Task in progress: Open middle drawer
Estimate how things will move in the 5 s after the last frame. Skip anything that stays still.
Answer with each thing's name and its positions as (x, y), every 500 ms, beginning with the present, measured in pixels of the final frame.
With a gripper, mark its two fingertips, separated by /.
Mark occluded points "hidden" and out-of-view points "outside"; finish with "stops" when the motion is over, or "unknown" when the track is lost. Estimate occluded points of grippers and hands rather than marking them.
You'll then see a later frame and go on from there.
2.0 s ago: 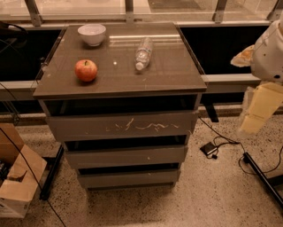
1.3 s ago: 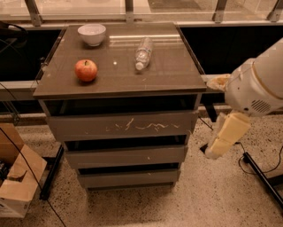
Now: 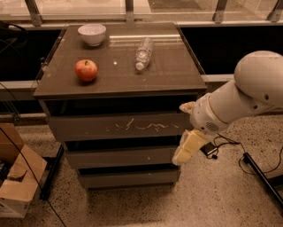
robot gripper: (176, 163)/(180, 108) (172, 169)/(176, 118) (170, 173)/(174, 125) (168, 176)/(173, 130) (163, 175)/(172, 133) (157, 174)/(170, 135) (154, 173)/(165, 137) (153, 173)/(165, 138) (149, 173)/(161, 140) (147, 170)/(158, 141) (149, 163)/(155, 145)

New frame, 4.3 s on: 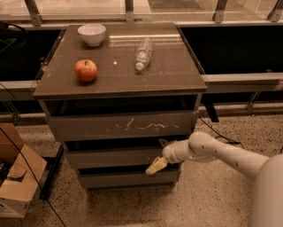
grey drawer: (126, 155) (126, 156) (126, 159) (126, 160) (126, 160) (126, 160) (126, 160) (126, 163) (126, 166) (126, 171) (126, 172)
robot gripper: (147, 172)/(159, 140) (148, 165)/(156, 143) (151, 158)/(153, 148) (151, 160)/(152, 151) (148, 168)/(151, 152) (154, 179)/(159, 147) (158, 185)/(162, 149) (159, 180)/(161, 156) (160, 175)/(160, 162) (162, 188)/(162, 170) (168, 208)/(168, 171)

